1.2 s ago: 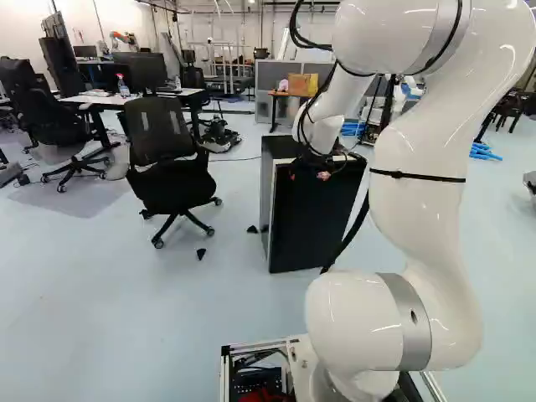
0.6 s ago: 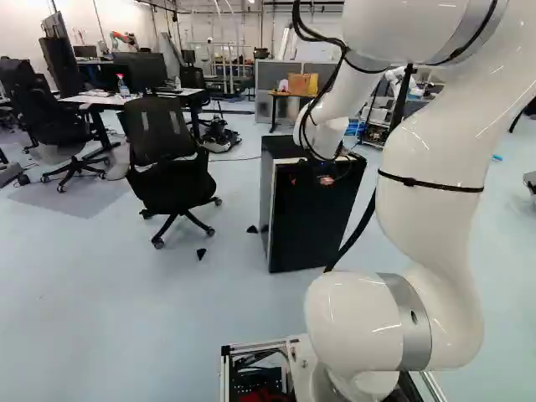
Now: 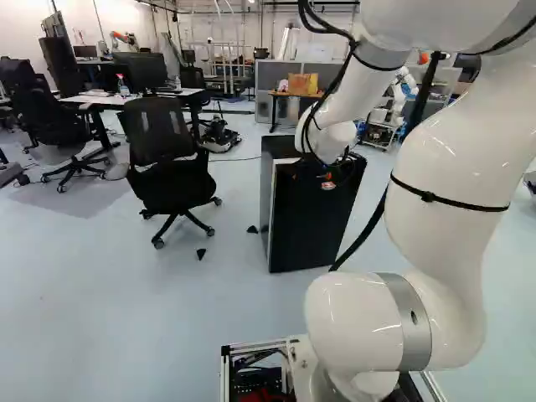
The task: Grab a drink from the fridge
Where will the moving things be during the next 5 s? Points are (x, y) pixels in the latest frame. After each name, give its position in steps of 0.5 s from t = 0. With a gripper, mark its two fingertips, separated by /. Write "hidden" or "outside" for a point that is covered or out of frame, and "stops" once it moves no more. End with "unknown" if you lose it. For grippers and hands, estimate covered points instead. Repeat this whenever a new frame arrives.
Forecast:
robot's right gripper: (294, 177)/(325, 178) (294, 162)/(325, 163) (294, 148)/(325, 150) (293, 142)/(323, 143) (295, 140)/(323, 141) (297, 141)/(324, 143) (297, 142)/(323, 143) (297, 141)/(322, 142) (304, 140)/(314, 140) (305, 133)/(315, 134) (305, 129)/(315, 130)

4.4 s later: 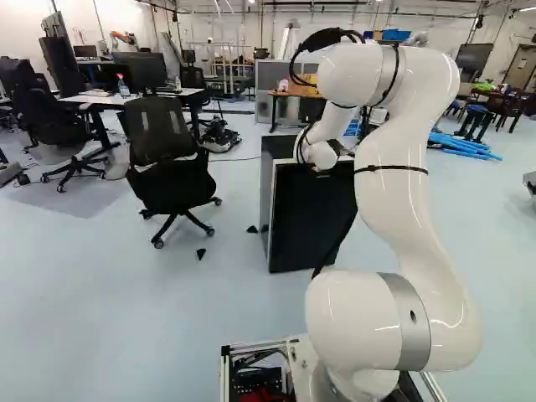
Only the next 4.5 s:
red soda can: hidden hidden hidden hidden hidden hidden (301, 156) (300, 162) (299, 170) (298, 178)
robot's right gripper: (304, 135)/(314, 135) (305, 129)/(315, 130) (304, 129)/(314, 130) (302, 130)/(312, 131) (298, 134)/(309, 134) (293, 142)/(305, 142) (289, 156)/(302, 156) (288, 169)/(301, 169) (287, 179)/(301, 178) (287, 181)/(301, 181)

